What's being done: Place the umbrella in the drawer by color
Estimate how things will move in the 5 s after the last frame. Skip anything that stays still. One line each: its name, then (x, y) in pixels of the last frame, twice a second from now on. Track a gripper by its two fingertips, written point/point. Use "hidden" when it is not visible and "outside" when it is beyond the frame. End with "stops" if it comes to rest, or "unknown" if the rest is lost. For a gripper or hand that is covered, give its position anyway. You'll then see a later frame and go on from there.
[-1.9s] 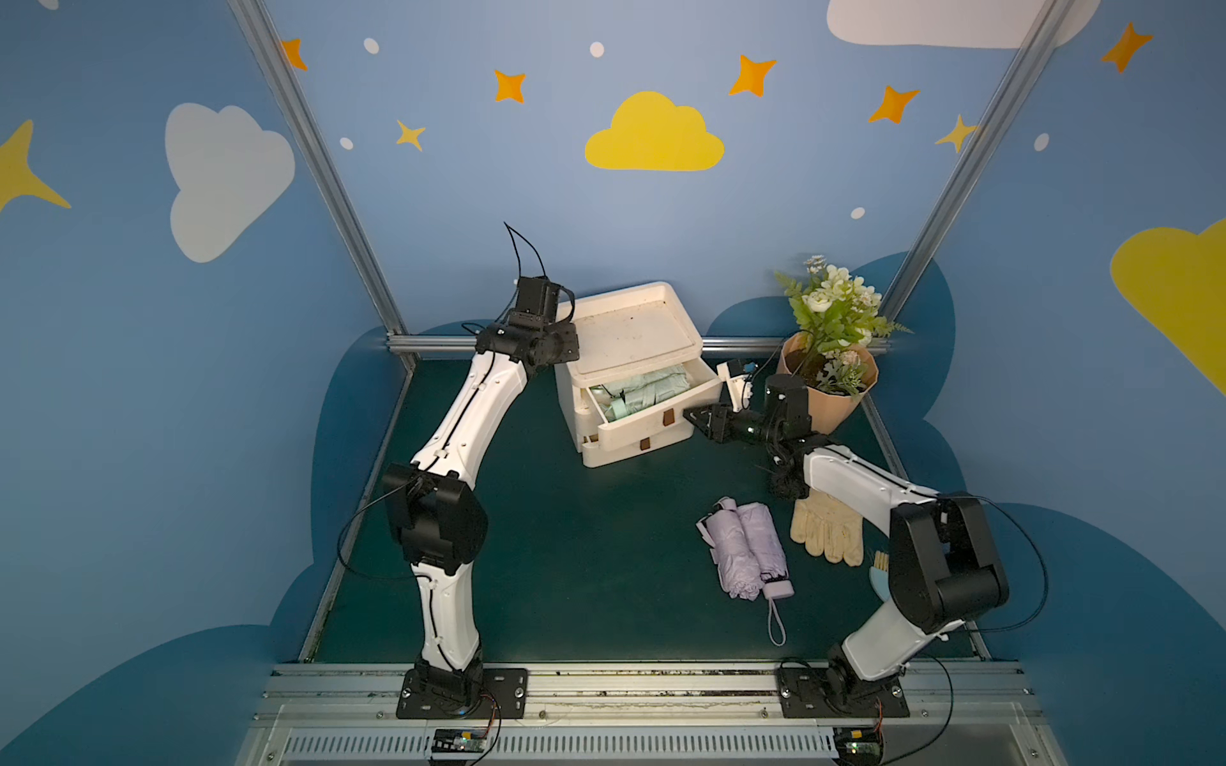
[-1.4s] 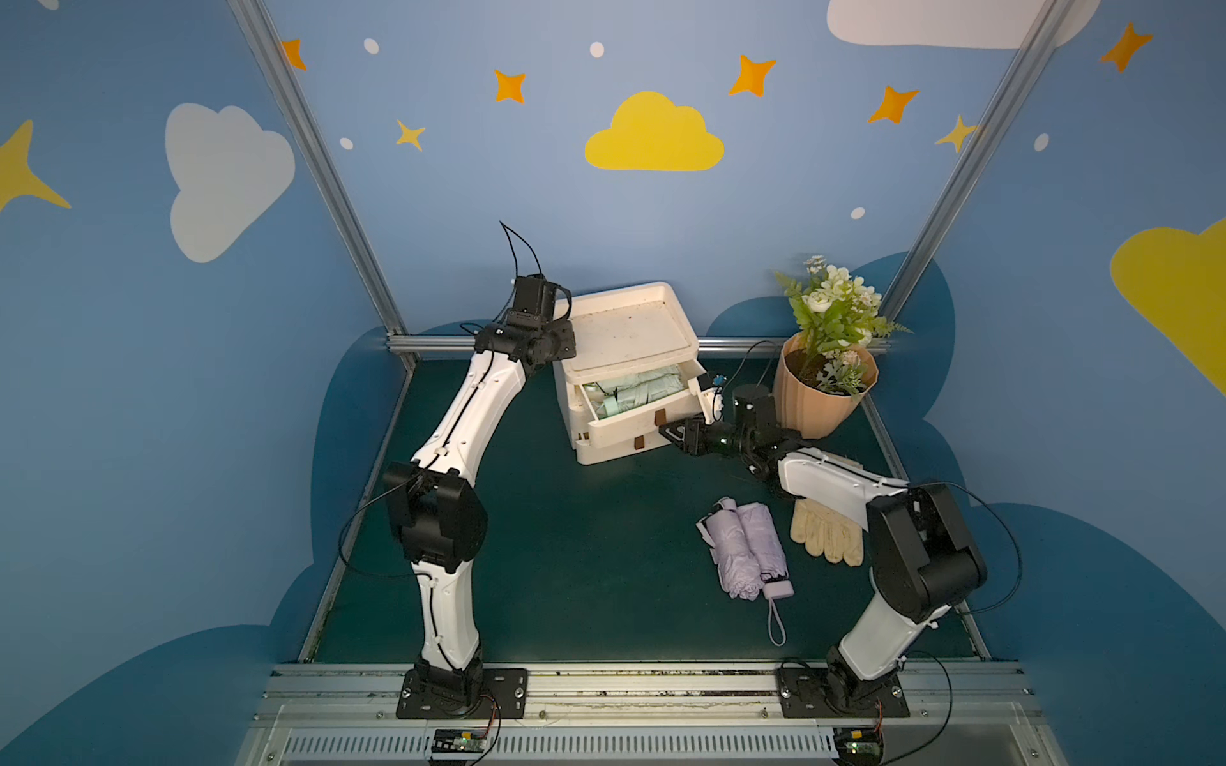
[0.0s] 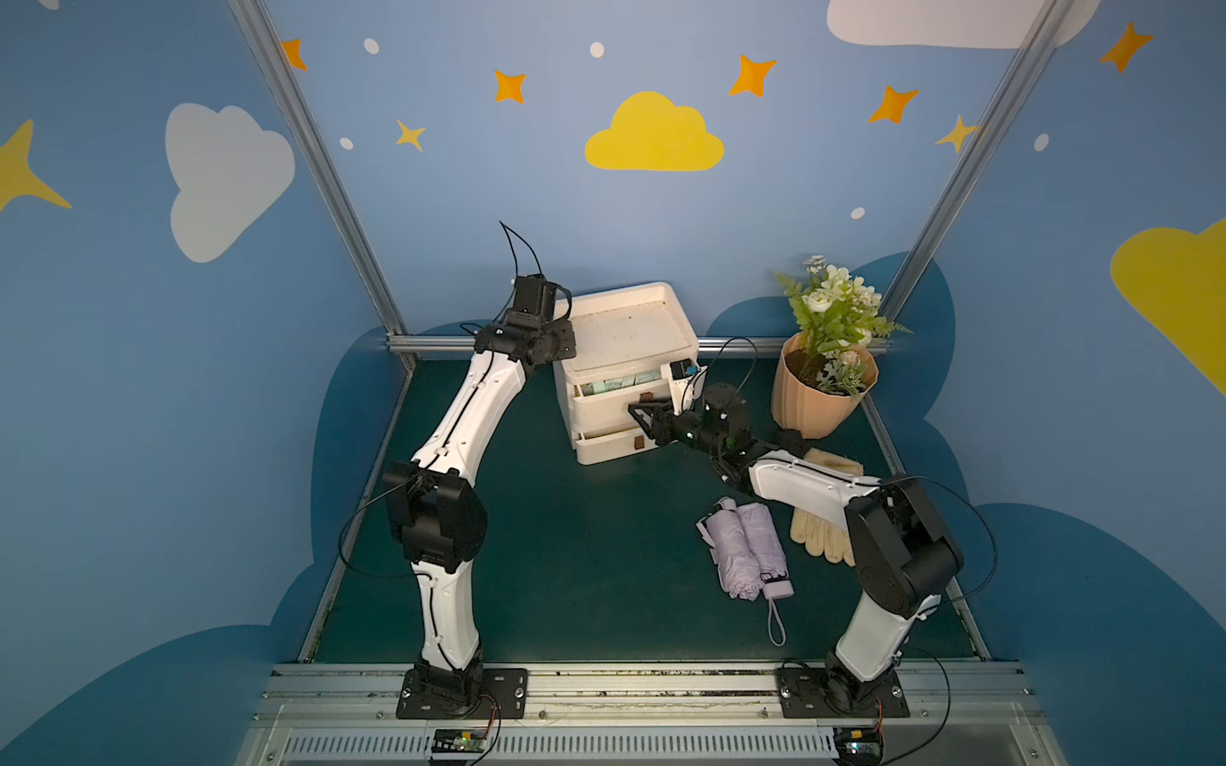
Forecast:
white middle drawer: (628, 402) (628, 402) (628, 402) (628, 402) (628, 402) (628, 402) (628, 402) (631, 409) (637, 425) stops
robot's right gripper: (631, 406)/(642, 402) (625, 392)/(636, 387) (620, 389)/(632, 383) (652, 407)/(667, 404) (644, 405)/(656, 409) (632, 411)/(642, 416) (634, 410)/(636, 411) (641, 424)/(641, 424) (648, 456)/(649, 456) (654, 469)/(656, 469) (669, 488)/(689, 488)

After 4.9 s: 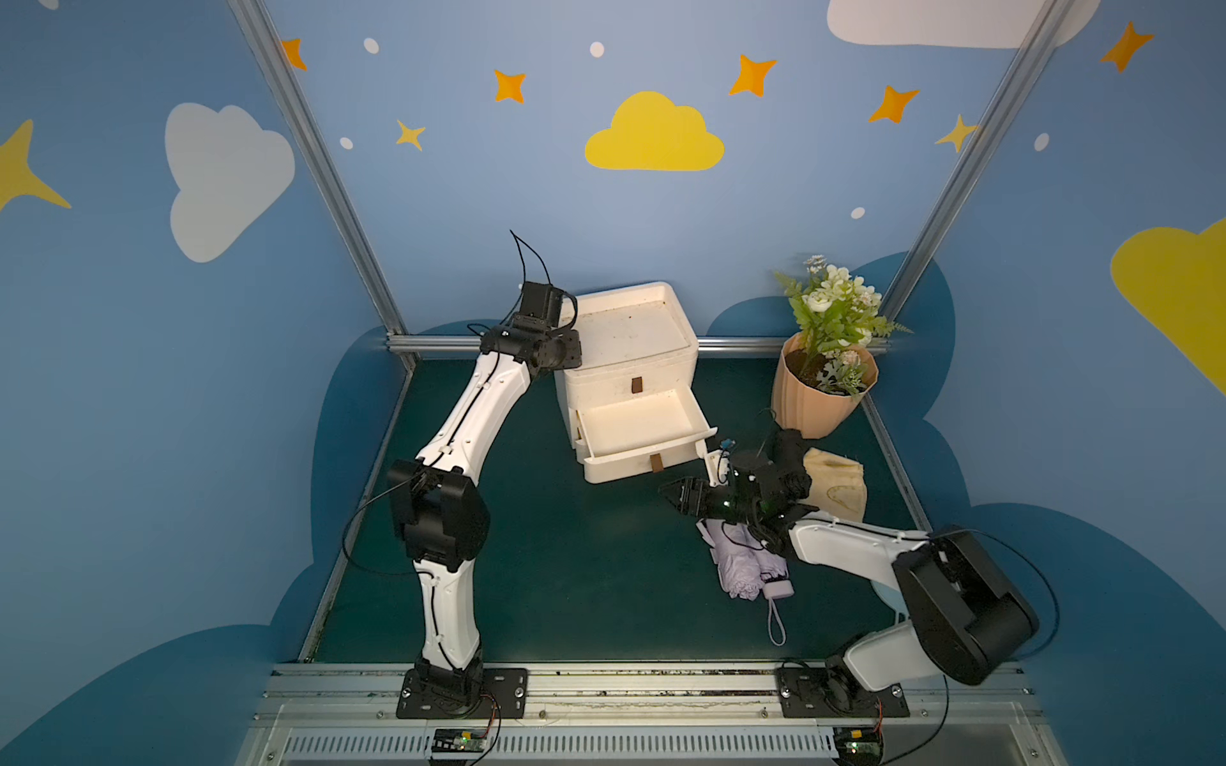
ruffled lavender umbrella: (732, 550) (732, 550) (732, 550) (732, 550) (728, 535) (713, 488) (691, 446) (670, 435) (650, 424) (639, 418) (637, 420)
robot's left gripper: (555, 352)/(574, 350) (515, 383)/(564, 373) (502, 462)/(549, 446) (501, 469)/(547, 452) (501, 469)/(547, 453) (525, 464)/(564, 446) (550, 453)/(581, 432) (567, 446)/(591, 429) (580, 440)/(599, 426) stops
robot's right gripper: (661, 490)/(679, 491) (715, 505)/(744, 505) (724, 548)/(755, 543) (721, 560)/(748, 552) (720, 551)/(734, 547) (703, 486)/(714, 488) (671, 435)/(678, 447) (664, 410)/(668, 424) (640, 402)/(645, 415) (632, 410)/(637, 424) (626, 402)/(637, 430)

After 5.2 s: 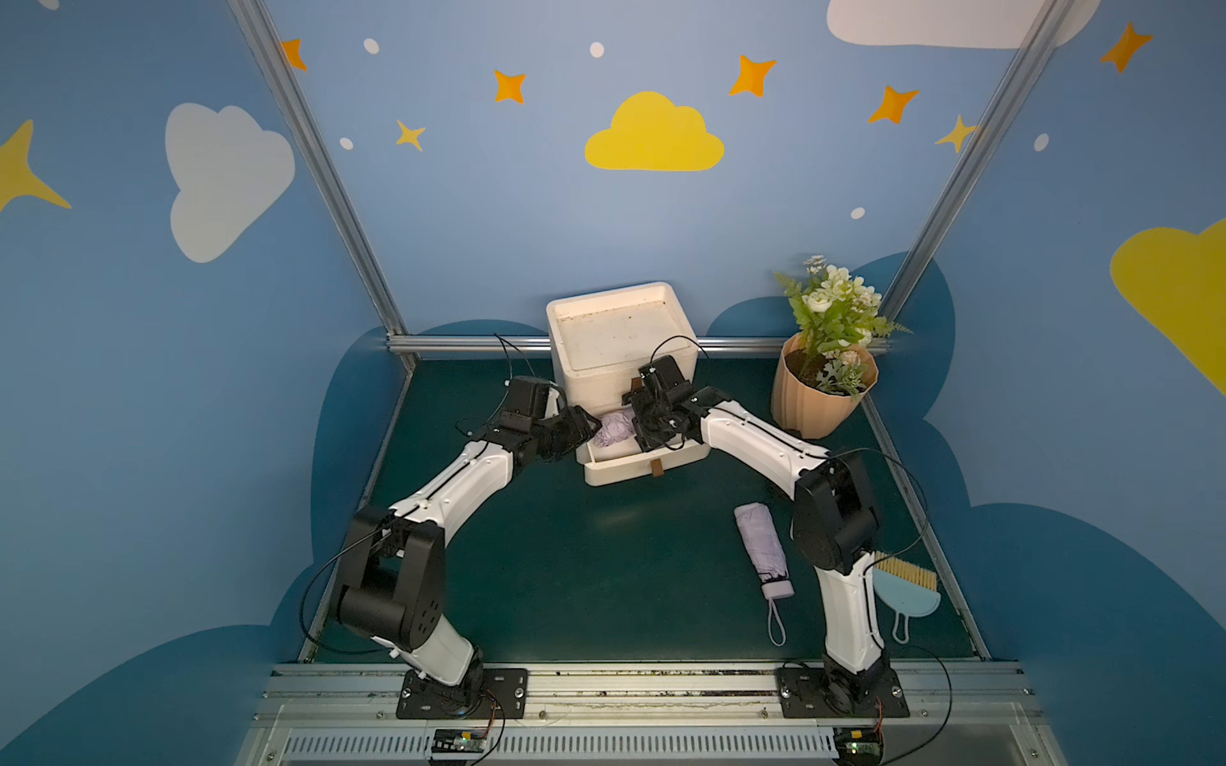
slim lavender umbrella: (764, 550) (764, 550) (764, 550) (764, 550) (764, 550) (764, 547) (754, 528) (728, 486) (717, 483) (708, 479) (696, 462)
robot's left gripper: (581, 436)/(599, 424) (576, 434)/(596, 421) (553, 430)/(581, 417) (526, 459)/(563, 444) (523, 467)/(560, 451) (524, 469)/(561, 453) (534, 465)/(568, 450) (652, 451)/(682, 449) (693, 447)/(728, 452) (709, 452)/(723, 456) (684, 433)/(694, 436)
robot's right gripper: (627, 403)/(639, 434) (626, 383)/(638, 416) (654, 384)/(677, 410) (738, 495)/(787, 497) (744, 558)/(792, 552) (746, 556)/(786, 550) (749, 535)/(771, 532) (709, 490)/(725, 487) (698, 488)/(713, 485) (696, 485)/(712, 482) (712, 465)/(743, 456)

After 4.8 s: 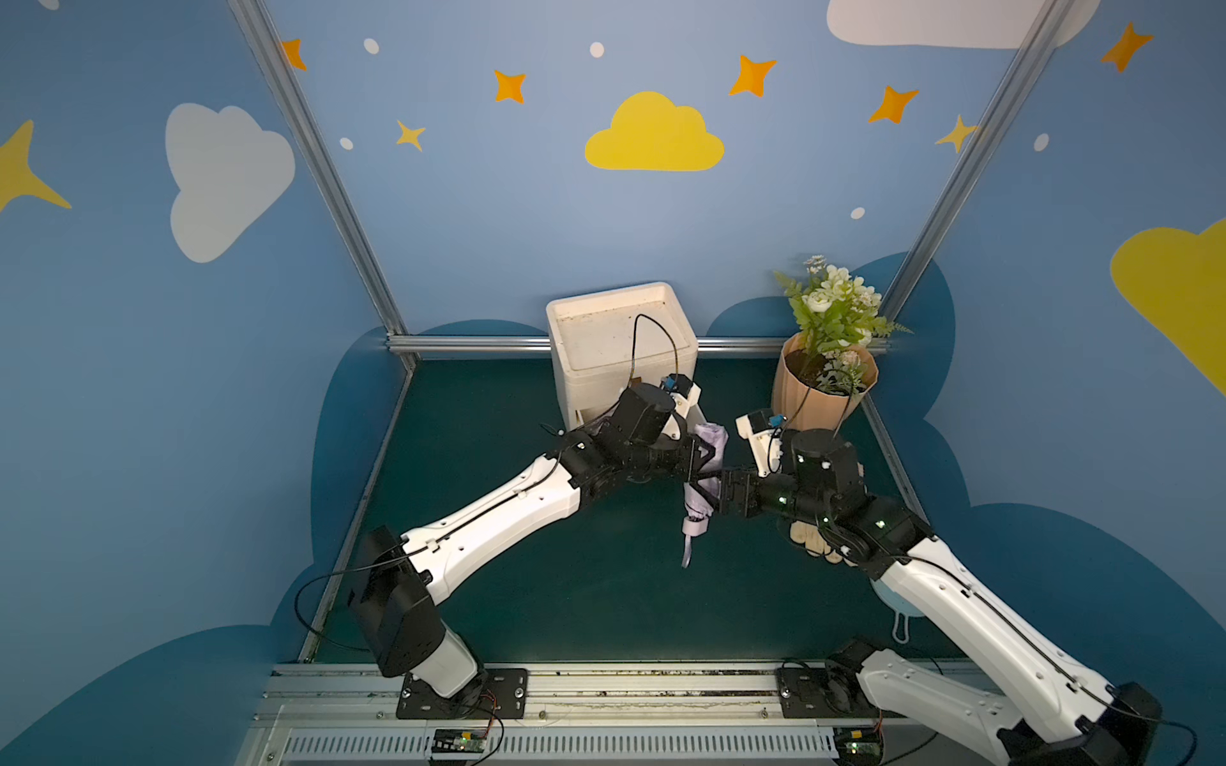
slim lavender umbrella: (703, 477) (686, 439) (670, 402) (674, 391) (654, 416) (645, 428) (644, 432) stops
robot's left gripper: (703, 448)/(712, 450) (657, 384)/(667, 390) (662, 394)/(667, 403) (689, 369)/(694, 379) (674, 397)/(679, 406) (663, 404)/(668, 412) (664, 395)/(674, 415) (644, 350)/(670, 379) (515, 320)/(561, 314) (548, 345)/(567, 336) (553, 342)/(564, 337)
robot's right gripper: (693, 478)/(725, 472) (724, 473)/(756, 466) (725, 491)/(758, 485) (725, 490)/(759, 486) (725, 490)/(759, 486) (724, 490)/(758, 487) (723, 491)/(756, 488) (711, 487)/(739, 488) (664, 480)/(683, 492) (653, 460)/(667, 475) (651, 454)/(661, 464)

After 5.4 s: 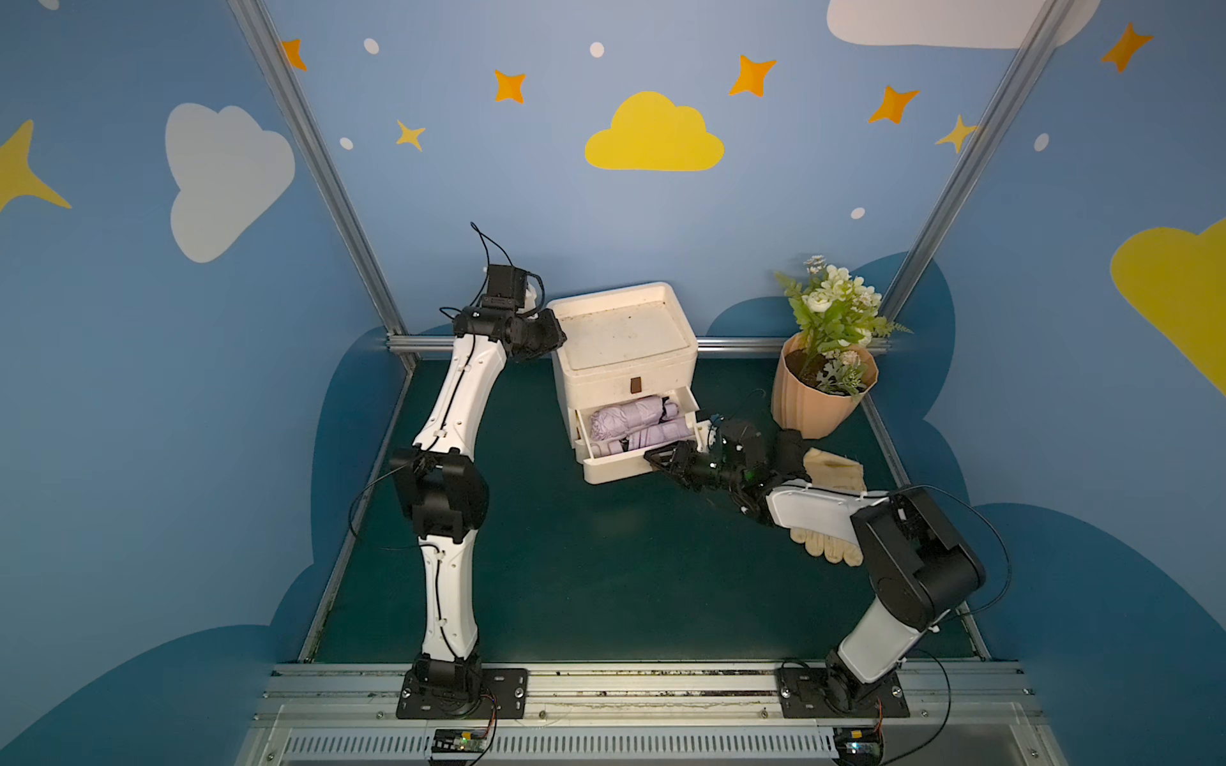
white middle drawer: (642, 433) (634, 424) (630, 412) (628, 406) stops
slim lavender umbrella: (646, 437) (638, 424) (633, 409) hidden hidden hidden hidden hidden hidden hidden hidden
robot's right gripper: (647, 453)/(653, 459) (647, 443)/(647, 443) (640, 425)/(641, 426) (635, 410)/(636, 411) (637, 404)/(647, 411) (648, 437)/(661, 445) (633, 441)/(646, 448) (626, 437)/(638, 443) (624, 440)/(632, 444) (629, 444)/(637, 448) (631, 441)/(642, 449)

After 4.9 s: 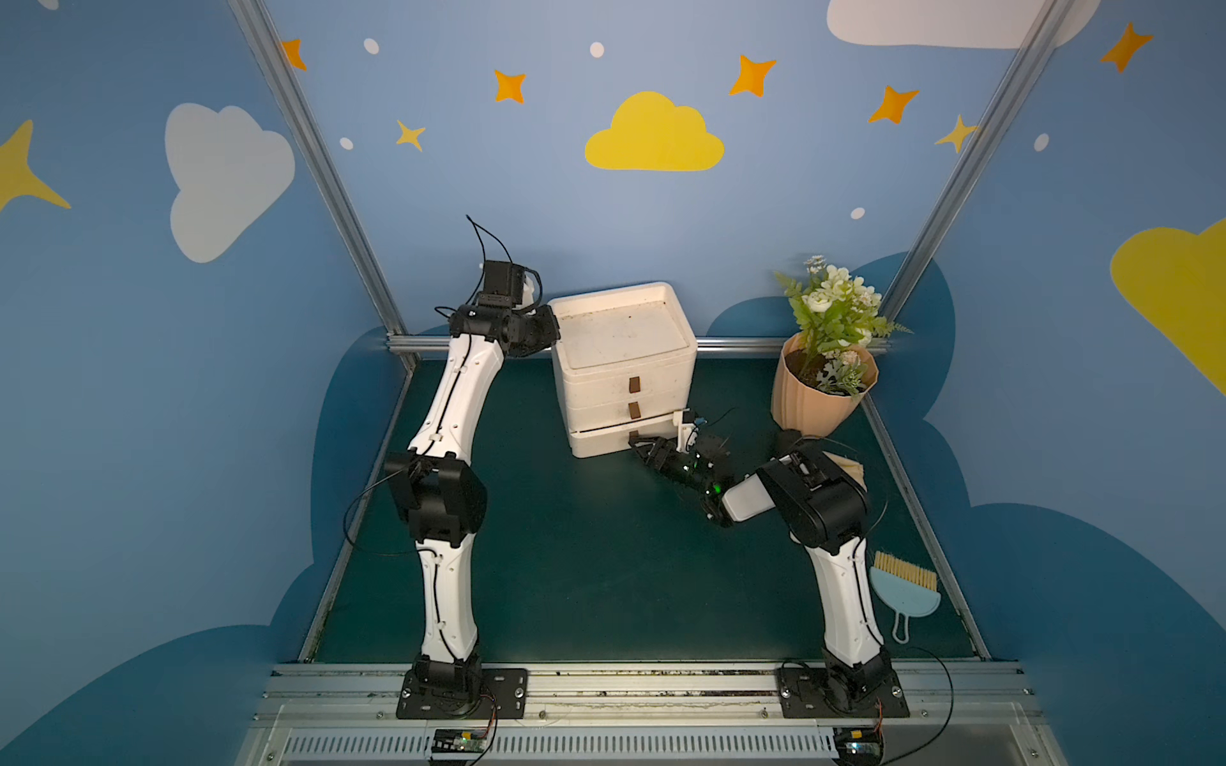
white bottom drawer: (625, 427) (625, 425) (625, 423) (625, 423) (625, 423) (625, 423) (626, 428) (633, 441) (635, 447) stops
robot's left gripper: (553, 335)/(558, 333) (553, 335)/(558, 333) (553, 335)/(558, 333) (553, 335)/(558, 333) (553, 335)/(558, 333) (553, 335)/(558, 333) (553, 335)/(558, 333) (553, 335)/(558, 333) (553, 335)/(558, 333) (551, 343)/(581, 332) (514, 376)/(559, 361)
robot's right gripper: (631, 441)/(642, 448) (626, 434)/(637, 443) (622, 431)/(633, 440) (626, 436)/(634, 442) (627, 435)/(633, 440) (630, 437)/(630, 437) (633, 443)/(633, 443) (642, 469)/(642, 469) (646, 481)/(646, 481) (666, 485)/(680, 491) (760, 449)/(806, 453)

